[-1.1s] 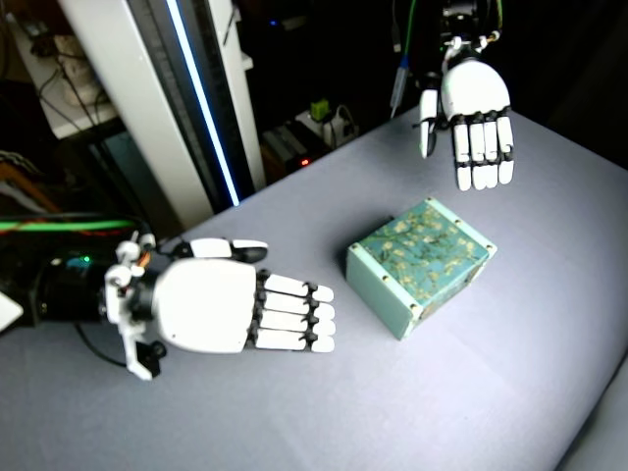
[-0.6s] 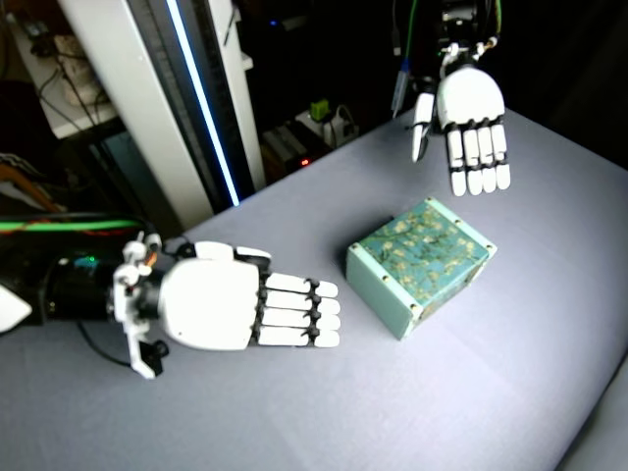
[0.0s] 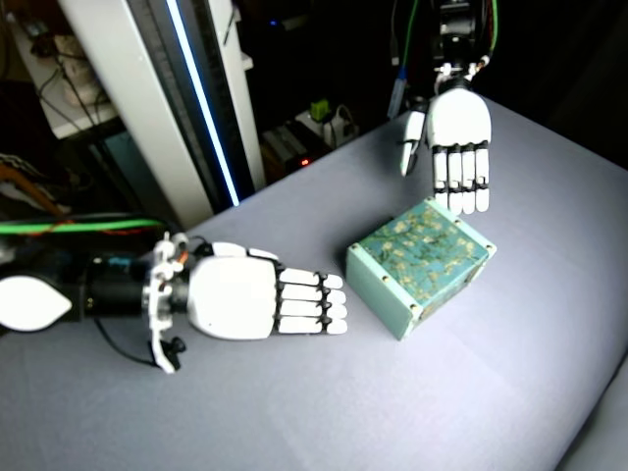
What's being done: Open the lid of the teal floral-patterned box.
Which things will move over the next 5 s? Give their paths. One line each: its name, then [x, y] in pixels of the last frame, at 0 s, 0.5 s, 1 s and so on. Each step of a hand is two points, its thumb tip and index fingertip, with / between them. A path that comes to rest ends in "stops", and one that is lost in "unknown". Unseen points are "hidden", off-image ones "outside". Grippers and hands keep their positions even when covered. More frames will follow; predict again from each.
left robot hand: [278, 259]/[342, 282] [290, 250]/[353, 272] [295, 250]/[356, 272] [298, 247]/[362, 270] [299, 244]/[366, 267] [301, 241]/[369, 264] [301, 240]/[370, 263] [295, 244]/[365, 267] [290, 248]/[360, 271] [289, 254]/[353, 280] [292, 256]/[352, 282]
right robot hand: [404, 175]/[442, 211] [407, 180]/[444, 215] [408, 180]/[444, 216] [412, 178]/[450, 214] [414, 176]/[454, 213] [416, 176]/[458, 212] [418, 178]/[459, 213] [414, 178]/[452, 215] [409, 179]/[445, 217] [410, 186]/[442, 224] [410, 189]/[443, 226]

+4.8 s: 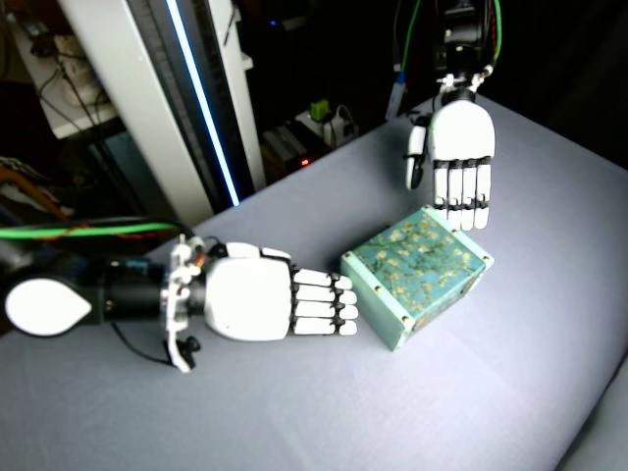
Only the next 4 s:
teal floral-patterned box: [415, 276] [417, 275] [425, 277] [428, 275] [431, 274] [433, 276] [434, 280] stops
left robot hand: [290, 257]/[351, 284] [293, 254]/[353, 281] [302, 249]/[367, 286] [310, 249]/[375, 281] [317, 239]/[388, 270] [326, 237]/[403, 272] [338, 245]/[420, 286] [339, 250]/[422, 293] [309, 232]/[396, 275]
right robot hand: [410, 189]/[441, 227] [409, 187]/[446, 226] [419, 187]/[459, 221] [423, 185]/[469, 217] [430, 182]/[485, 212] [433, 183]/[500, 212] [438, 189]/[514, 217] [447, 194]/[512, 220] [457, 153]/[534, 157]

